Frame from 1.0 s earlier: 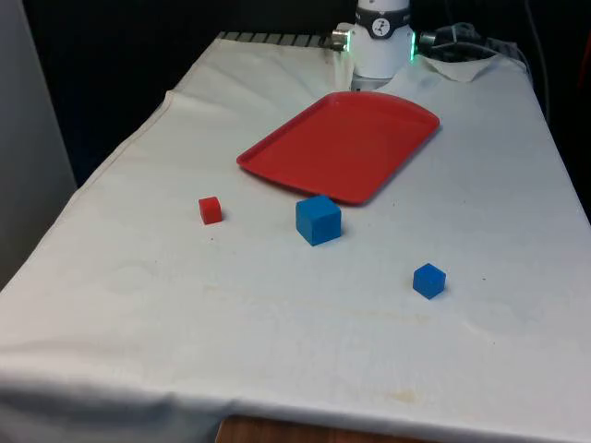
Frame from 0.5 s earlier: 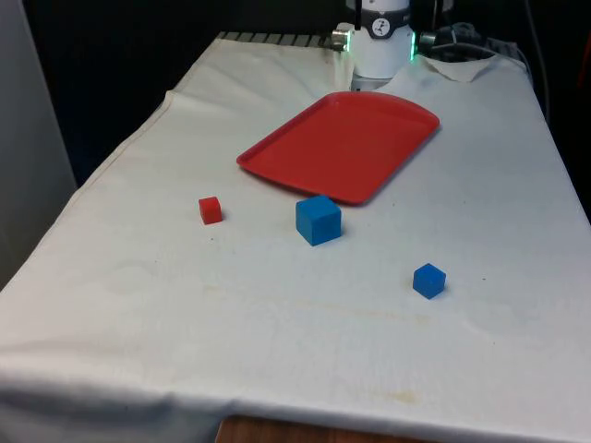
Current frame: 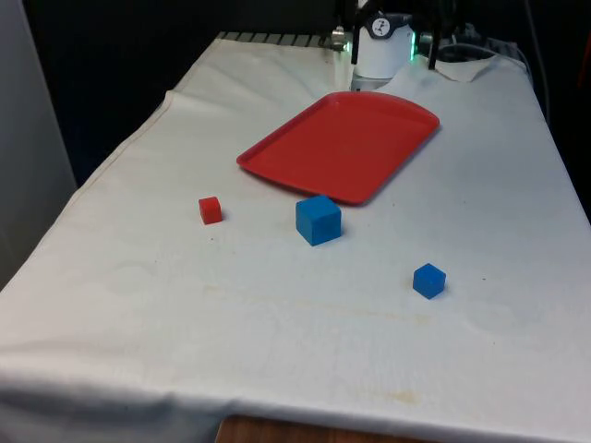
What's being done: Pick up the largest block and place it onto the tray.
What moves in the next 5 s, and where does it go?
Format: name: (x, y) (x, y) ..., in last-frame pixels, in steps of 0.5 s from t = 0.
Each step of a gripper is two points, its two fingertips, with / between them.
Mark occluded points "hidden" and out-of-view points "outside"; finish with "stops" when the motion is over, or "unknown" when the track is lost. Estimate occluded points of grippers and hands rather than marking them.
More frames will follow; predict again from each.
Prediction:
large blue cube: (319, 220) (319, 220) (319, 220) (319, 220) (319, 220) (317, 219) (311, 219) (307, 213) (300, 192) (293, 170) (291, 146)
black two-finger gripper: (354, 63)/(431, 68) (350, 99)/(425, 108) (334, 131)/(405, 142) (318, 154)/(384, 170) (301, 177)/(363, 197) (284, 197)/(341, 220) (281, 208)/(333, 229) (282, 205)/(328, 225) (274, 184)/(321, 203) (266, 162)/(314, 181) (264, 139)/(313, 157)

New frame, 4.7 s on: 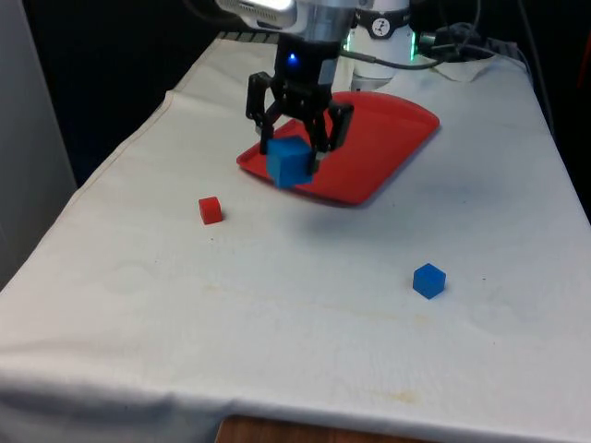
large blue cube: (290, 162) (292, 135) (295, 109) (299, 83) (305, 76) (309, 77) (315, 84) (326, 104) (338, 116) (345, 129) (349, 142)
black two-finger gripper: (263, 153)/(311, 173) (264, 129)/(313, 147) (267, 104)/(318, 119) (271, 79)/(323, 91) (277, 73)/(329, 83) (283, 76)/(333, 84) (290, 84)/(338, 91) (303, 104)/(348, 109) (316, 115)/(359, 121) (323, 126)/(365, 133) (325, 134)/(370, 143)

